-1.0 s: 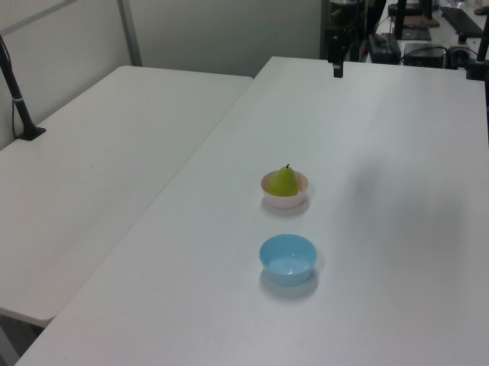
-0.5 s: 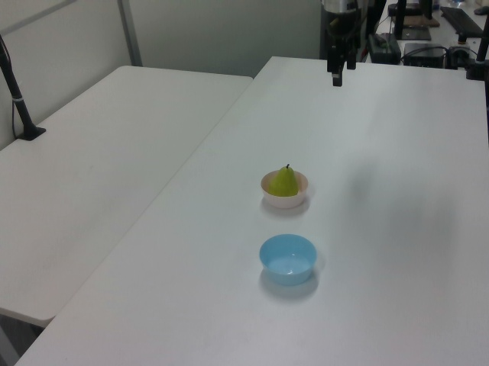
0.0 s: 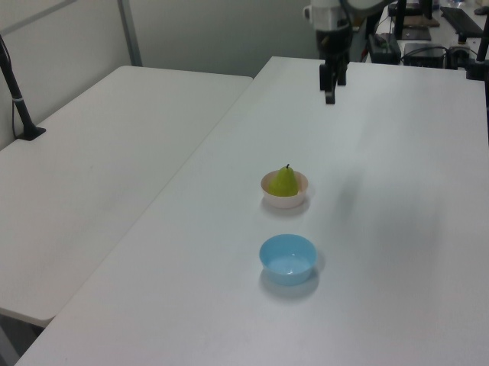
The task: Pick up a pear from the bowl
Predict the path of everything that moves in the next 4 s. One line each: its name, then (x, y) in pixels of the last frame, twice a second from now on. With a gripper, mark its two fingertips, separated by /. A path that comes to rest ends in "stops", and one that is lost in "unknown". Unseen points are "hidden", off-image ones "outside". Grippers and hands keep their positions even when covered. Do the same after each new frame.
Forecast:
green pear: (283, 186) (283, 186) (284, 186) (284, 181) (282, 154) (307, 116) (315, 135) (316, 143) (316, 144)
gripper: (341, 88)/(331, 105) (300, 145)/(291, 165) (289, 171)/(280, 192) (288, 175)/(282, 192) (288, 146)/(280, 162) (313, 111)/(305, 124) (320, 130)/(313, 143) (319, 129)/(309, 148) (333, 86)/(322, 103)

